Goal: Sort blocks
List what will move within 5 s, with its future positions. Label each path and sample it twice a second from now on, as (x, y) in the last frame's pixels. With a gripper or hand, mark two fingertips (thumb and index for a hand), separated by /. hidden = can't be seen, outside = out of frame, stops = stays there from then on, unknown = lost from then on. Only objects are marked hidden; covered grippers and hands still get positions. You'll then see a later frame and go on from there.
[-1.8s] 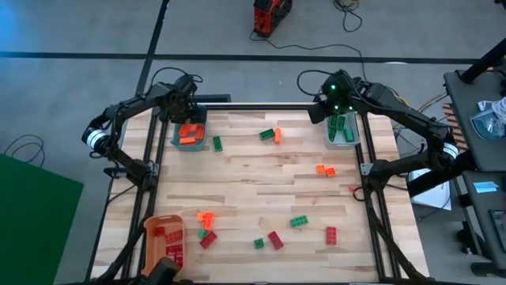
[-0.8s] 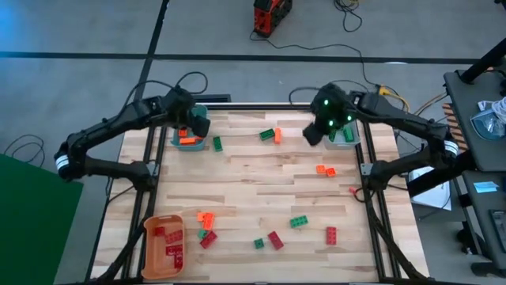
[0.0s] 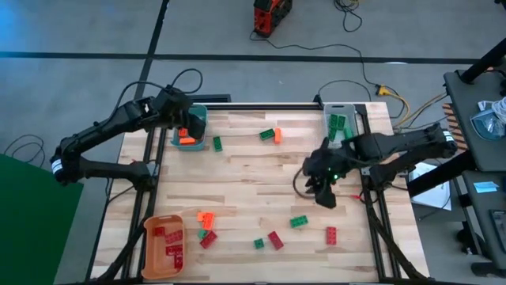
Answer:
long green block: (299, 222) (299, 222) (299, 222) (298, 220) (299, 211) (302, 172) (318, 122) (338, 121) (338, 126) (338, 131) (338, 135)
right gripper: (310, 180)/(324, 188) (297, 208)/(307, 222) (295, 215)/(301, 230) (296, 215)/(301, 227) (297, 207)/(301, 216) (300, 167)/(304, 177) (318, 117)/(318, 127) (339, 116)/(338, 126) (339, 121)/(338, 131) (339, 126)/(337, 136) (339, 124)/(336, 138)

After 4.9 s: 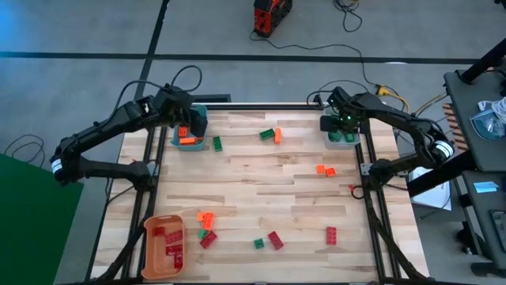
left gripper: (181, 118)/(196, 129) (212, 120)/(225, 136) (243, 170)/(244, 183) (262, 201)/(256, 214) (278, 222)/(265, 232) (283, 236)/(266, 244) (283, 232)/(266, 240) (283, 234)/(266, 242) (284, 237)/(266, 245) stops
right gripper: (340, 125)/(337, 139) (334, 120)/(330, 134) (332, 131)/(330, 145) (329, 131)/(322, 143) (329, 131)/(322, 143) (329, 131)/(322, 143) (331, 133)/(325, 146) stops

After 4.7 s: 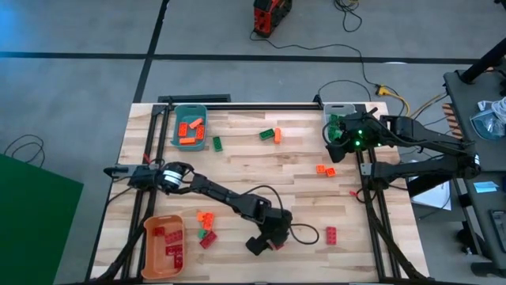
long red block: (275, 240) (275, 239) (278, 230) (281, 212) (242, 213) (194, 228) (173, 237) (172, 241) (172, 247) stops
left gripper: (284, 239)/(267, 248) (280, 238)/(271, 243) (283, 228)/(274, 233) (284, 209)/(277, 215) (245, 209)/(241, 217) (193, 223)/(194, 232) (171, 232)/(175, 241) (169, 237)/(175, 246) (168, 241)/(176, 251) (173, 225)/(185, 241) (203, 181)/(214, 198)
right gripper: (332, 134)/(326, 146) (332, 134)/(326, 146) (332, 134)/(326, 146) (332, 134)/(326, 146) (330, 133)/(324, 146) (323, 134)/(316, 147) (316, 134)/(309, 147) (315, 133)/(307, 145) (315, 132)/(307, 145) (314, 131)/(306, 143) (309, 130)/(301, 137)

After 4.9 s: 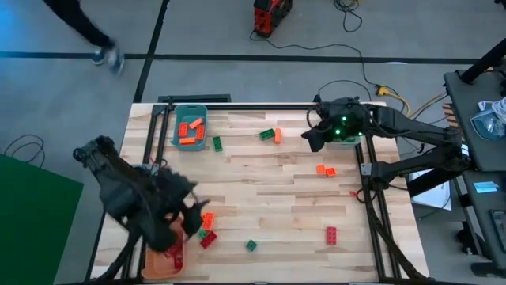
long orange block: (277, 135) (277, 135) (277, 135) hidden (277, 135) (277, 135) (277, 135) (278, 135) (279, 134) (276, 136) (265, 146)
left gripper: (197, 184)/(210, 201) (229, 169)/(232, 187) (237, 155)/(236, 171) (208, 139)/(215, 152) (190, 131)/(200, 142) (186, 129)/(195, 140) (186, 128)/(195, 140) (186, 128)/(195, 140) (187, 132)/(196, 144) (199, 139)/(206, 151) (222, 144)/(227, 158)
right gripper: (311, 128)/(301, 135) (304, 137)/(299, 143) (296, 139)/(297, 144) (283, 129)/(294, 137) (274, 129)/(290, 134) (271, 134)/(288, 135) (271, 136)/(287, 136) (272, 136)/(285, 136) (276, 135)/(283, 135) (274, 136)/(280, 138) (264, 144)/(269, 149)

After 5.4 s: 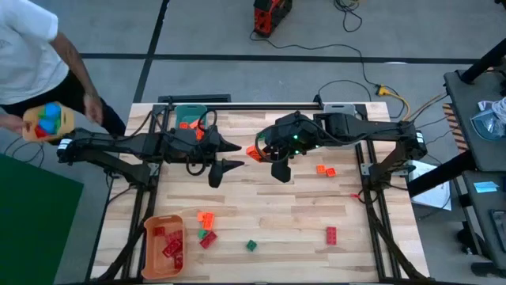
long orange block: (255, 154) (255, 156) (255, 156) (238, 148) (222, 141) (205, 131) (195, 124) (194, 123) (194, 125) (192, 131) hidden
yellow basket of toys: (47, 122) (52, 191) (81, 223) (79, 224) (77, 225) (58, 214) (32, 196) hidden hidden hidden hidden
left gripper: (241, 148)/(244, 163) (256, 148)/(259, 164) (255, 151)/(258, 161) (238, 144)/(241, 153) (221, 137)/(224, 145) (203, 128)/(208, 136) (191, 121)/(198, 128) (190, 120)/(198, 126) (190, 123)/(198, 128) (186, 126)/(199, 132) (190, 124)/(204, 133)
right gripper: (257, 150)/(260, 158) (257, 152)/(259, 160) (257, 152)/(259, 160) (262, 152)/(263, 161) (268, 151)/(267, 162) (271, 151)/(270, 163) stops
hand on the left: (28, 124)/(25, 132) (40, 184)/(33, 191) (70, 213)/(64, 218) (71, 216)/(64, 222) (72, 218)/(65, 227) (52, 207)/(44, 215) (21, 187)/(13, 192) outside outside outside outside
hand on the right: (87, 116)/(94, 123) (92, 165)/(100, 173) outside outside outside outside (69, 189)/(77, 196) outside outside outside outside

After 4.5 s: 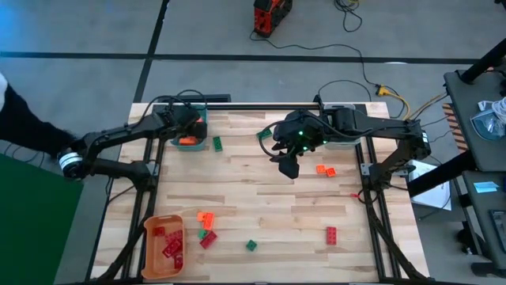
left gripper: (186, 126)/(199, 132) (190, 124)/(204, 133) (204, 147)/(212, 157) (209, 172)/(212, 180) (205, 188)/(201, 197) (206, 200)/(195, 208) (210, 210)/(197, 212) (214, 218)/(199, 217) (215, 223)/(199, 220) stops
right gripper: (272, 149)/(270, 161) (273, 149)/(271, 161) (275, 150)/(272, 161) (276, 162)/(274, 174) (278, 170)/(275, 182) (281, 167)/(277, 179) (285, 163)/(281, 175) (288, 160)/(285, 172) stops

